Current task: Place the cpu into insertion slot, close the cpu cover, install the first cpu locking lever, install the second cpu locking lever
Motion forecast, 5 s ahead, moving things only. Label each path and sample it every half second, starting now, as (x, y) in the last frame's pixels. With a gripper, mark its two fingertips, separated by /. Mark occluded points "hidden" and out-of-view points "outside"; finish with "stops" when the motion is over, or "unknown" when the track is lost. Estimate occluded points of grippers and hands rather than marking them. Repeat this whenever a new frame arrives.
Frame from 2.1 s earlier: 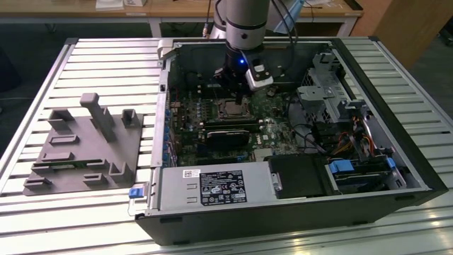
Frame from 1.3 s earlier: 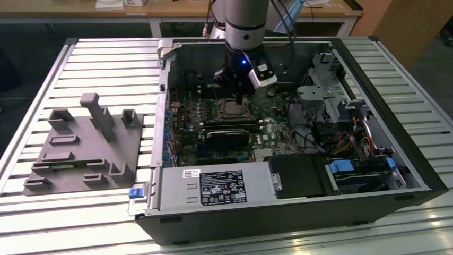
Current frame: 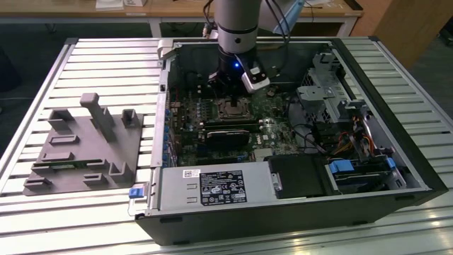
gripper: (234, 108)/(234, 108) (231, 108)/(231, 108) (228, 109)/(228, 109) (226, 110)/(226, 110) stops

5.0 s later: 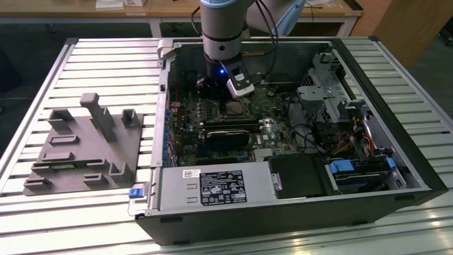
gripper: (223, 112)/(223, 112) (223, 111)/(223, 111) (224, 110)/(223, 110) (224, 108)/(223, 108) (224, 108)/(224, 108) (228, 108)/(227, 108) (234, 107)/(234, 107) (234, 107)/(234, 107) (235, 104)/(234, 104) stops

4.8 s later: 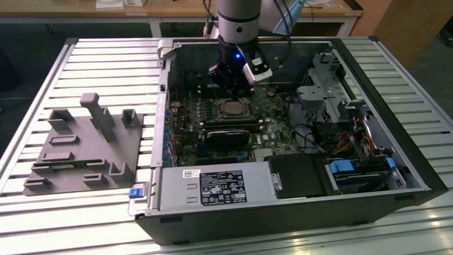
gripper: (235, 103)/(235, 103) (234, 103)/(234, 103) (233, 103)/(233, 103) (232, 103)/(231, 103) (230, 103)/(230, 103) (228, 103)/(228, 103) (226, 103)/(225, 103) (223, 103)/(223, 103) (220, 103)/(220, 103) (217, 104)/(217, 104) (214, 104)/(214, 104)

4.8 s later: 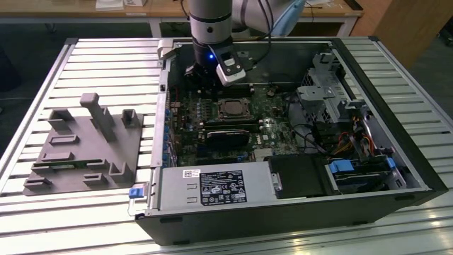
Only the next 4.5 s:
metal cpu locking lever: (214, 91) (214, 91) (214, 91) (214, 91) (214, 91) (214, 91) (215, 91) (216, 90) (223, 91) (229, 93)
gripper: (215, 104)/(215, 104) (212, 103)/(212, 103) (210, 101)/(210, 101) (210, 98)/(209, 98) (209, 95)/(209, 95) (209, 91)/(209, 91) (209, 91)/(209, 91) (211, 91)/(211, 91) (217, 90)/(217, 90) (223, 90)/(222, 90)

